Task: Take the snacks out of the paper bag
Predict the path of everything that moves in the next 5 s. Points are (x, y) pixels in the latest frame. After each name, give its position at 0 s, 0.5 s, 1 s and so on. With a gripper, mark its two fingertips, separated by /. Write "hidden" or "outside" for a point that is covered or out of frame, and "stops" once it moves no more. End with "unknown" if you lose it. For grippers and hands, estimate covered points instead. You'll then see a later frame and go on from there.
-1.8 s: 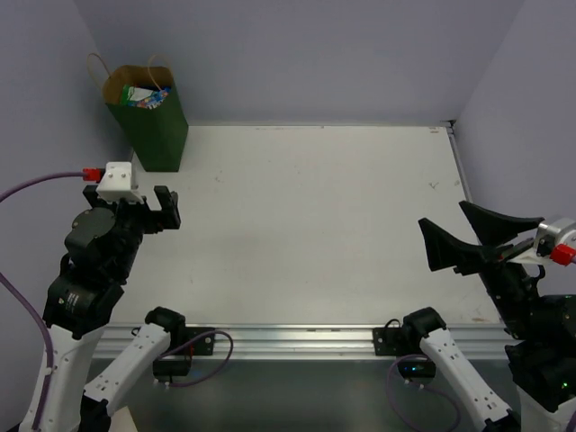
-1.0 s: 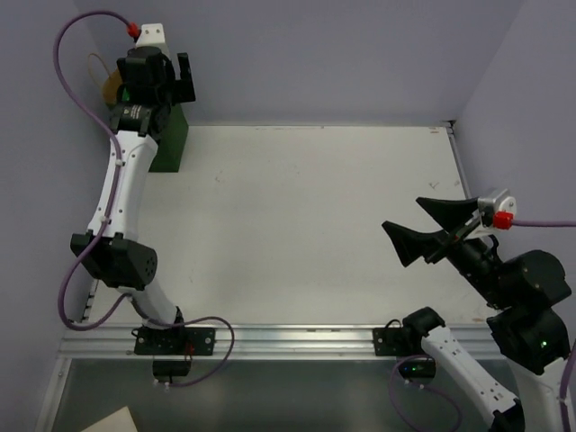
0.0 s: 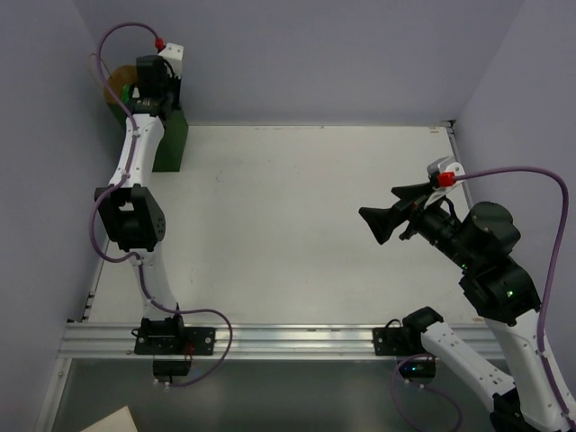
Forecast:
green paper bag: (148, 119) (173, 133) (228, 176) (234, 181) (235, 182) (235, 183) (238, 190) (241, 198) (235, 200) stops
blue M&M's packet: hidden hidden hidden hidden (234, 178) (235, 180) (241, 193) (247, 207) (240, 208) (242, 201) (246, 191)
blue and white snack bar: hidden hidden hidden hidden (226, 188) (226, 189) (229, 203) (231, 216) (227, 220) stops
green snack bag: (137, 96) hidden hidden hidden (230, 163) (231, 164) (236, 174) (241, 184) (234, 187) (233, 191) (234, 195)
robot's left gripper: (170, 96)/(170, 96) (188, 115)/(188, 115) (239, 169)/(240, 170) (227, 163)/(251, 176) (164, 140)/(192, 140) (197, 148)/(208, 149) (218, 144)/(219, 144) (219, 162)/(219, 163) (212, 162)/(212, 162) (203, 160)/(203, 160) (203, 161)/(203, 161)
robot's right gripper: (360, 207)/(391, 187) (363, 210)/(394, 189) (368, 217)/(398, 193) (373, 230)/(402, 202) (375, 241)/(402, 211) (354, 230)/(377, 201) (290, 171)/(311, 144) (257, 184)/(278, 170) (242, 202)/(260, 184) (237, 184)/(255, 164) (237, 205)/(241, 201)

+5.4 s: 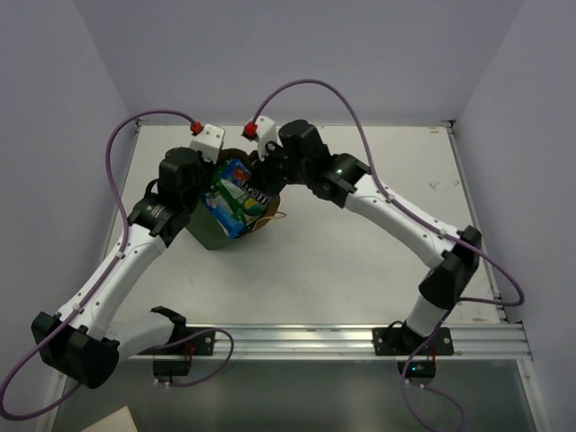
blue M&M's packet: (249, 184) (315, 137) hidden (336, 198) (336, 198) (336, 198) (336, 198) (336, 198) hidden (336, 198) (336, 198)
blue and white snack bar: (222, 217) (218, 220) (216, 223) (217, 224) (232, 208) (325, 143) (347, 177) hidden (362, 174) (362, 174) hidden
green snack bag: (235, 198) (233, 196) (231, 200) (226, 200) (225, 201) (226, 200) (226, 198) (228, 201) (229, 205) (229, 205) (246, 180)
robot's right gripper: (250, 182)/(251, 181) (312, 156)/(330, 150) (237, 201)/(251, 187) (206, 226)/(221, 215) (217, 209)/(218, 209) (328, 136)/(329, 136) (335, 169)/(351, 168) (235, 180)/(253, 164) (215, 198)/(238, 181) (219, 203)/(237, 188) (229, 194)/(230, 193)

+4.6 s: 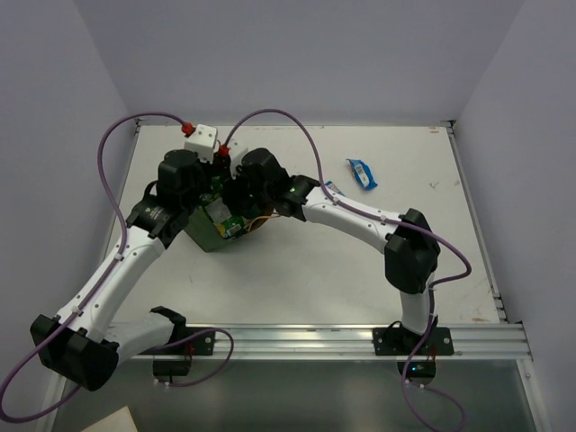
green snack bag: (229, 205) (252, 170) (280, 151) (297, 170) (292, 193) stops
navy chip bag with green print: hidden hidden (235, 210) (237, 214) (233, 217) (225, 216) (224, 217) (224, 218) (224, 219) (229, 201) (295, 127)
red Doritos bag: hidden hidden (219, 188) (221, 190) (222, 191) (219, 189) (220, 189) (221, 190) (221, 190) (230, 195) (223, 195)
robot's left gripper: (204, 167)/(204, 167) (200, 166)/(201, 167) (196, 168)/(197, 168) (200, 169)/(200, 169) (205, 169)/(205, 169) (195, 160)/(195, 160) (201, 169)/(201, 169) (203, 169)/(203, 169) (202, 169)/(202, 169) (207, 175)/(208, 175) (194, 176)/(194, 176)
robot's right gripper: (224, 201)/(231, 195) (234, 183)/(236, 182) (305, 130)/(307, 130) (289, 183)/(297, 182) (263, 155)/(285, 139) (235, 226)/(246, 202) (232, 223)/(247, 201) (230, 218)/(236, 193) (232, 206)/(232, 205) (236, 185)/(236, 183) (283, 124)/(284, 123)

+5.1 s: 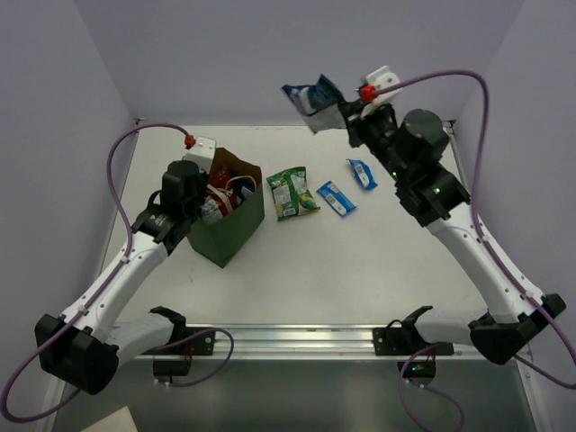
navy chip bag with green print: (315, 104) (333, 226) (337, 239) stops
red Doritos bag: (220, 195) (216, 194) (215, 197) (213, 198) (214, 199) (215, 198) (216, 197) (217, 197) (225, 187) (238, 170) (301, 111)
robot's right gripper: (338, 105)/(339, 104) (342, 220)/(343, 220) (346, 226)/(368, 229) (238, 163)/(259, 141) (231, 215)/(248, 198) (228, 201)/(246, 182) (209, 206)/(225, 185) (215, 201)/(216, 200) (226, 188)/(226, 187) (245, 155)/(246, 154) (304, 91)/(305, 90)

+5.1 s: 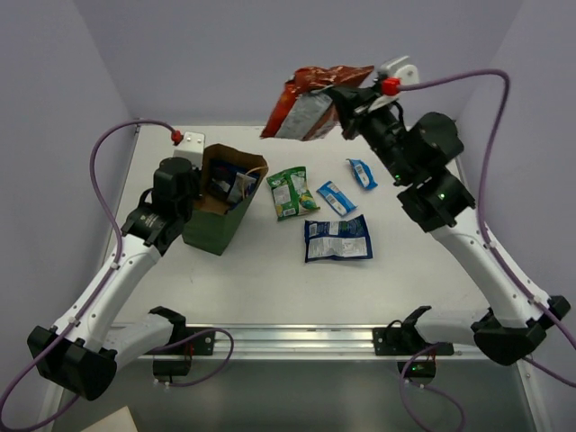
red Doritos bag: (311, 102) (393, 206) (410, 211) stops
navy chip bag with red print: (231, 183) (231, 183) (233, 185) (236, 186) (233, 187) (230, 188) (230, 186) (228, 175) (273, 109) (311, 105) (315, 156)
dark blue snack bag with white lettering: hidden hidden (237, 207) (238, 210) (236, 211) (236, 210) (238, 210) (235, 203) (231, 195) (231, 195) (237, 204)
robot's left gripper: (185, 174)/(185, 174) (182, 172)/(183, 172) (187, 169)/(187, 169) (193, 169)/(193, 169) (195, 173)/(195, 173) (196, 174)/(197, 174) (200, 176)/(200, 176) (195, 174)/(195, 174) (189, 173)/(189, 173) (188, 172)/(188, 172) (189, 166)/(190, 166)
robot's right gripper: (331, 87)/(332, 87) (409, 184)/(410, 184) (395, 161)/(419, 169) (250, 156)/(267, 130) (221, 190)/(234, 170) (231, 191)/(248, 172) (240, 183)/(241, 181) (237, 165)/(237, 164) (303, 99)/(304, 98) (328, 103)/(329, 103) (320, 153)/(339, 157)

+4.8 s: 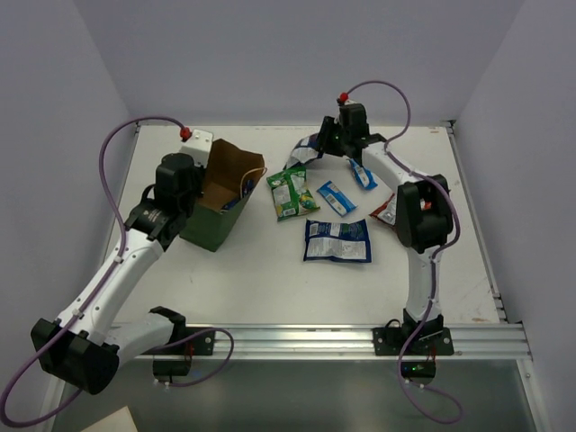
green paper bag: (220, 193) (224, 190) (225, 185) (228, 195) (232, 207) (232, 209) (232, 210) (231, 206) (232, 207) (233, 202) (228, 192)
navy chip bag with red print: (310, 151) (319, 158) stops
dark blue snack bag with white lettering: (238, 197) (233, 205) (226, 198) (227, 208) (229, 222) (231, 225) (233, 225) (236, 210) (235, 184) (237, 166) hidden
robot's left gripper: (189, 170)/(189, 170) (195, 150)/(195, 150) (199, 166)/(199, 166) (205, 169)/(205, 169) (208, 172)/(209, 172) (216, 182)/(216, 182) (216, 182)/(217, 182) (207, 176)/(207, 176) (209, 177)/(209, 177) (206, 176)/(207, 176) (188, 162)/(189, 162)
robot's right gripper: (314, 146)/(324, 148) (312, 126)/(339, 120) (239, 190)/(257, 172) (241, 211)/(252, 187) (241, 238)/(243, 210) (239, 234)/(239, 216) (240, 228)/(240, 227) (242, 203)/(242, 201) (243, 184)/(243, 183) (266, 114)/(267, 113) (391, 82)/(392, 82)

